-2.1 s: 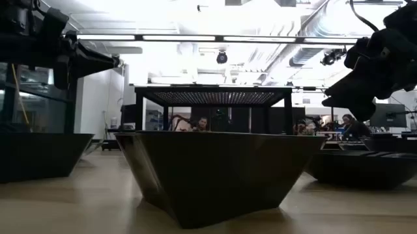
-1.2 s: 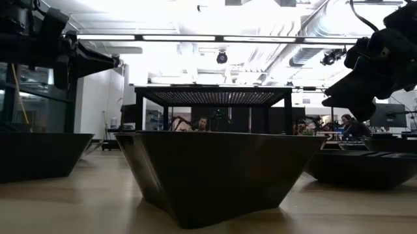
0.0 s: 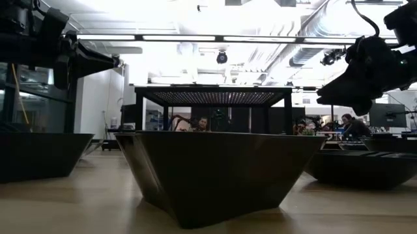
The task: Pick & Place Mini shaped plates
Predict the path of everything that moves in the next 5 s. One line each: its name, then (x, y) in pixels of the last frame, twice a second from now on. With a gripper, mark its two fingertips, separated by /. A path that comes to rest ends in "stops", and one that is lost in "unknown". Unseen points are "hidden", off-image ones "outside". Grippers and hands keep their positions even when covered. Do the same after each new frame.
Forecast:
robot's right gripper: (316, 95)/(316, 102) (312, 90)/(314, 93) (311, 73)/(316, 74) (326, 75)/(333, 79) (314, 88)/(320, 91) (324, 117)/(321, 116) (333, 126)/(324, 123) (327, 139)/(316, 134) (330, 144)/(320, 140) stops

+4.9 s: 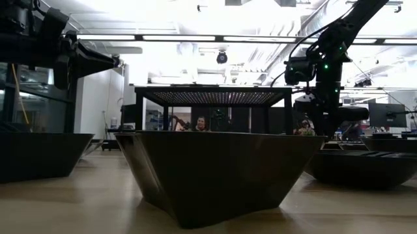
black polygonal mini plate: (321, 150) (321, 150) (320, 150) (313, 150) (309, 149) (306, 149) (304, 146) (307, 134) (311, 112) (294, 78) (274, 67)
robot's right gripper: (327, 143)/(321, 141) (326, 144)/(320, 142) (331, 149)/(325, 146) (328, 146)/(323, 144) (316, 143)/(312, 141) (316, 142)/(314, 141) (318, 140)/(318, 140) (320, 128)/(320, 128) (329, 111)/(329, 111) (312, 76)/(312, 76) (291, 60)/(291, 60)

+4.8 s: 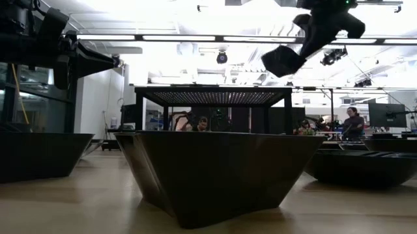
black polygonal mini plate: (283, 61) (260, 75) (253, 78) (252, 74) (252, 82) (256, 86) (258, 89) stops
robot's right gripper: (299, 59)/(299, 59) (275, 74)/(275, 74) (265, 82)/(265, 82) (264, 66)/(264, 66) (262, 81)/(262, 81) (268, 82)/(268, 82) (269, 83)/(269, 82) (268, 79)/(267, 77) (284, 48)/(285, 49) (321, 52)/(317, 57) (368, 101)/(360, 106)

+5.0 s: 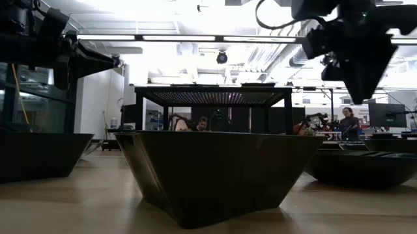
black angular mini plate: (394, 149) (394, 149) (394, 149) (394, 149) (394, 149) (394, 149) (389, 142) (356, 106) (323, 70) (294, 49) (270, 51)
robot's right gripper: (368, 101)/(360, 106) (390, 120)/(376, 124) (383, 120)/(368, 123) (388, 135)/(373, 137) (392, 152)/(378, 151) (390, 147)/(382, 147) (394, 147)/(394, 147) (368, 104)/(368, 104) (319, 47)/(319, 47) (291, 48)/(291, 49) (275, 48)/(275, 48)

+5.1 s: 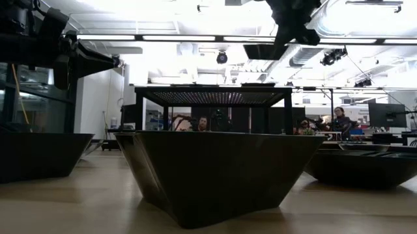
black angular mini plate: (265, 51) (260, 63) (254, 74) (255, 78) (257, 83) (258, 89) stops
robot's right gripper: (274, 49)/(274, 49) (271, 53)/(271, 53) (264, 72)/(264, 72) (264, 74)/(264, 74) (266, 75)/(268, 76) (263, 72)/(268, 76) (267, 64)/(271, 70) (276, 50)/(279, 56) (282, 38)/(283, 44) (291, 50)/(288, 57) (282, 65)/(270, 74)

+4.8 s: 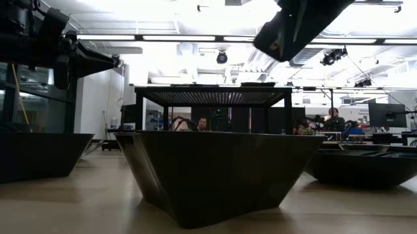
black star-shaped mini plate: (217, 173) (217, 173) (217, 173) (217, 173) (217, 173) (218, 173) (220, 174) (225, 175) (232, 175) (246, 170) (257, 162)
robot's right gripper: (295, 48)/(284, 59) (256, 64)/(244, 73) (231, 84)/(216, 91) (231, 98)/(213, 105) (222, 124)/(201, 128) (214, 124)/(195, 129) (211, 126)/(193, 130) (208, 135)/(189, 141) (206, 137)/(202, 138) (212, 140)/(212, 140) (222, 124)/(222, 124)

